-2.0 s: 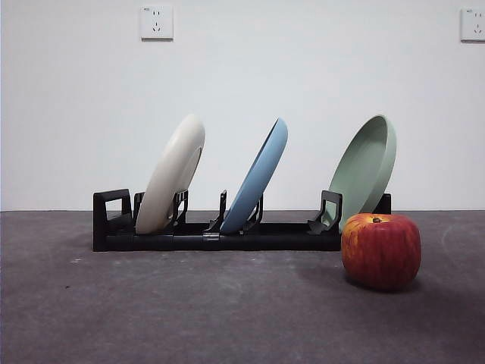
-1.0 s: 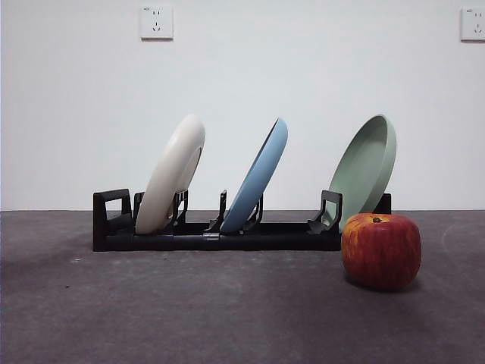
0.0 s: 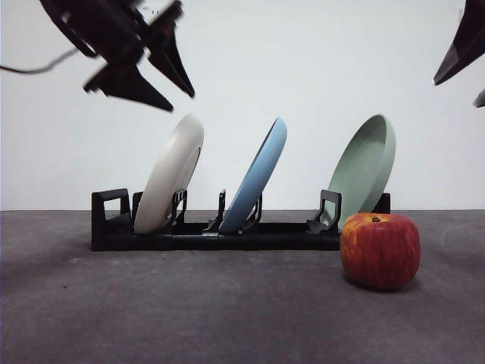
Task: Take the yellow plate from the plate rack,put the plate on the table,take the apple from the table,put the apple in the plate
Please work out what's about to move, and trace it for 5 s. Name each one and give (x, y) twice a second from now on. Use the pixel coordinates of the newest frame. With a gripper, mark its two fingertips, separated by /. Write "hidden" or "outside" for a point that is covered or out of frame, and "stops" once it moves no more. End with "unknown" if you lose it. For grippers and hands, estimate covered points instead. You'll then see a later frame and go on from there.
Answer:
pale yellow plate: (171, 174) (169, 173) (147, 77) (119, 20) (157, 138) (190, 275) (192, 283) stops
red apple: (381, 252) (381, 252) (381, 252) (381, 252) (381, 252) (381, 252) (381, 252) (382, 252) (355, 217) (285, 132) (226, 177)
left gripper: (172, 110)/(193, 96) (191, 125)/(197, 125) (179, 28)/(183, 27) outside outside (247, 260)/(271, 279) (242, 244)/(290, 276) outside outside outside outside
right gripper: (435, 83)/(475, 106) (436, 84)/(475, 106) (436, 85)/(475, 107) (435, 85)/(475, 107) (435, 85)/(475, 107) (435, 76)/(475, 99) (400, 88)/(452, 109) (351, 175)/(420, 182) (319, 227)/(391, 220) (249, 144)/(316, 145) (190, 196)/(258, 189)

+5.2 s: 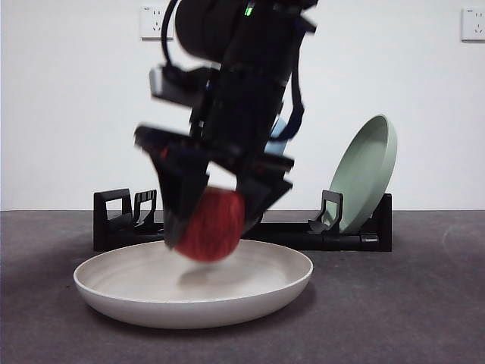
red apple: (207, 224) (205, 244) (204, 252) (202, 253) (198, 252) stops
left gripper: outside outside outside outside outside outside outside (93, 28)/(99, 23) (40, 57)/(46, 50) (29, 82)/(35, 74) outside
right gripper: (171, 246)/(240, 234) (168, 270)/(239, 252) (168, 280)/(238, 262) (165, 282)/(237, 266) (173, 219)/(242, 217) (214, 111)/(269, 123) (330, 33)/(346, 40) (436, 4)/(443, 3) (467, 61)/(471, 68) (474, 71)/(477, 79) (474, 71)/(477, 79)

